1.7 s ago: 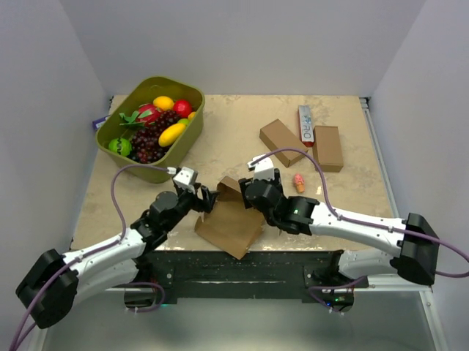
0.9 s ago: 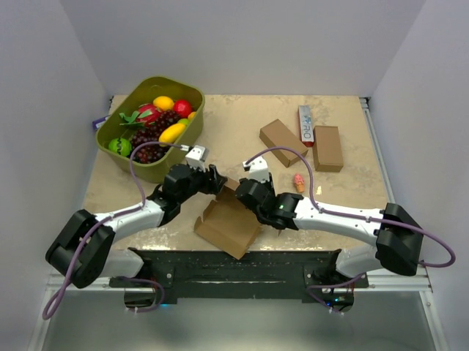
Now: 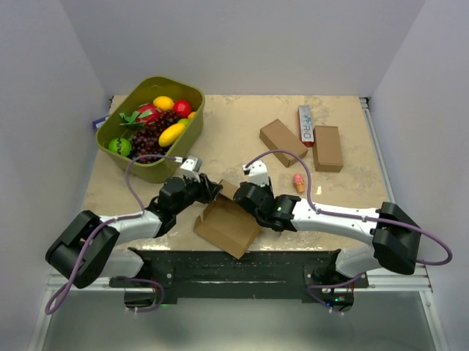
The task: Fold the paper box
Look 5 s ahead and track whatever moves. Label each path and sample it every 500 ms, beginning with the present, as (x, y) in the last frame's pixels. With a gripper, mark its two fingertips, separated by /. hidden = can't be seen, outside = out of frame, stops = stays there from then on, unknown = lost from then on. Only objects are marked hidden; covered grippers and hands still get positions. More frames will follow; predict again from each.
brown cardboard box: (230, 219) (231, 219) (232, 220) (232, 219) (232, 218) (231, 215) (228, 213) (226, 208) (223, 202) (220, 199) (219, 198)
robot's left gripper: (216, 184)/(221, 185) (213, 184)/(221, 186) (210, 182)/(226, 186) (215, 182)/(228, 186) (215, 182)/(227, 186) (211, 182)/(223, 185) (202, 185)/(214, 187) (194, 186)/(207, 188) (188, 181)/(201, 181) (184, 181)/(197, 181) (181, 173)/(197, 173)
robot's right gripper: (250, 197)/(261, 194) (243, 198)/(267, 193) (243, 207)/(265, 208) (250, 204)/(269, 208) (251, 209)/(269, 213) (248, 194)/(261, 199) (242, 190)/(250, 194) (236, 184)/(240, 185) (232, 177)/(233, 177) (228, 174)/(236, 178) (237, 173)/(249, 176)

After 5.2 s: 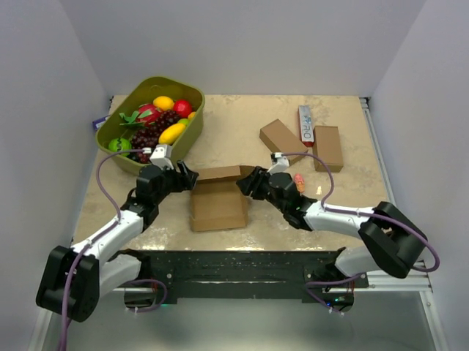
robot's right gripper: (237, 182)/(246, 183) (239, 185)/(245, 185) (239, 182)/(244, 182) (237, 183)/(241, 183) (240, 179)/(247, 179) (252, 183)/(255, 183) (246, 178)/(247, 178) (240, 180)/(241, 180) (239, 179)/(241, 179) (247, 182)/(258, 182) (239, 206)/(244, 205)

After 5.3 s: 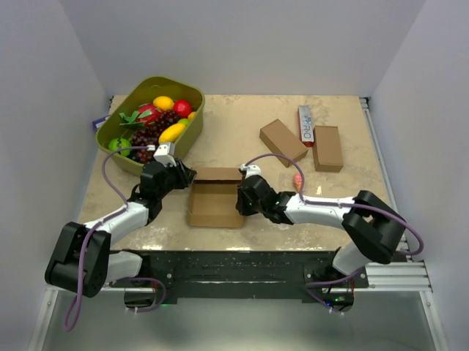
brown cardboard box: (217, 197) (215, 193) (219, 193) (222, 192) (223, 190) (222, 190) (221, 191) (221, 191) (220, 191) (218, 189) (216, 187)
robot's left gripper: (190, 171)/(195, 171) (189, 170)/(193, 170) (189, 172)/(194, 171) (189, 172)/(194, 171) (190, 171)/(194, 171) (190, 171)/(193, 171) (185, 160)/(200, 162) (236, 192)/(240, 194) (247, 200)/(250, 201) (250, 206)/(250, 206) (243, 197)/(246, 198)
robot's right gripper: (237, 206)/(240, 206) (239, 204)/(241, 204) (241, 193)/(255, 191) (257, 186)/(274, 184) (262, 184)/(263, 184) (258, 185)/(258, 185) stops

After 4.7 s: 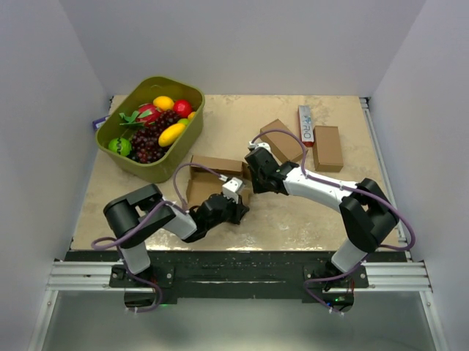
robot's left gripper: (248, 206)/(249, 207) (240, 198)/(242, 200) (239, 202)/(240, 203) (241, 202)/(242, 202) stops
robot's right gripper: (258, 187)/(258, 187) (258, 187)/(258, 187) (258, 188)/(258, 188) (255, 189)/(255, 189) (248, 195)/(250, 194) (243, 189)/(263, 185) (265, 173)/(282, 171) (255, 182)/(267, 178) (257, 183)/(257, 183) (248, 190)/(248, 190) (243, 197)/(244, 197)

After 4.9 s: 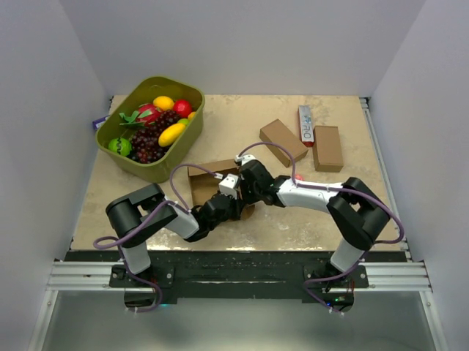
robot's left gripper: (245, 201)/(245, 202) (244, 202)/(245, 202) (244, 202)/(244, 202) (244, 202)/(244, 202) (244, 202)/(244, 202) (244, 202)/(244, 202) (243, 203)/(243, 203) (234, 201)/(243, 206) (186, 178)/(208, 180) (173, 181)/(191, 179) (176, 180)/(188, 178)
robot's right gripper: (243, 197)/(244, 197) (246, 194)/(258, 190) (252, 183)/(259, 181) (249, 177)/(249, 177) (243, 186)/(243, 186) (242, 189)/(245, 188) (246, 172)/(263, 169) (253, 170)/(273, 166) (250, 168)/(269, 164) (249, 169)/(267, 165) (247, 172)/(264, 168)

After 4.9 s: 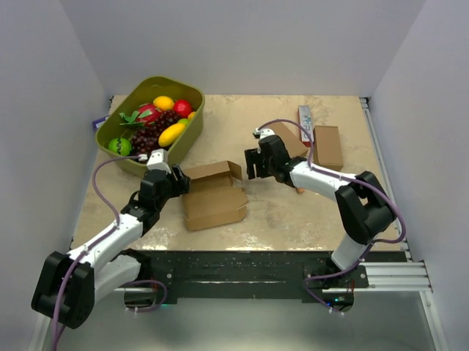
brown cardboard box: (214, 195) (218, 192) (218, 190) (218, 187) (217, 186) (217, 185) (218, 185) (219, 185) (220, 185) (221, 185) (221, 181)
robot's left gripper: (175, 180)/(188, 178) (181, 179)/(189, 178) (183, 180)/(189, 179) (183, 179)/(187, 179) (183, 178)/(186, 178) (183, 177)/(185, 177) (184, 173)/(186, 173) (187, 173)/(188, 173) stops
robot's right gripper: (248, 172)/(265, 168) (237, 178)/(253, 172) (232, 175)/(249, 165) (229, 173)/(242, 162) (223, 169)/(234, 157) (220, 171)/(233, 156) (236, 155)/(253, 139) (249, 174)/(264, 162) (238, 171)/(251, 158) (235, 170)/(245, 159) (230, 164)/(237, 157)

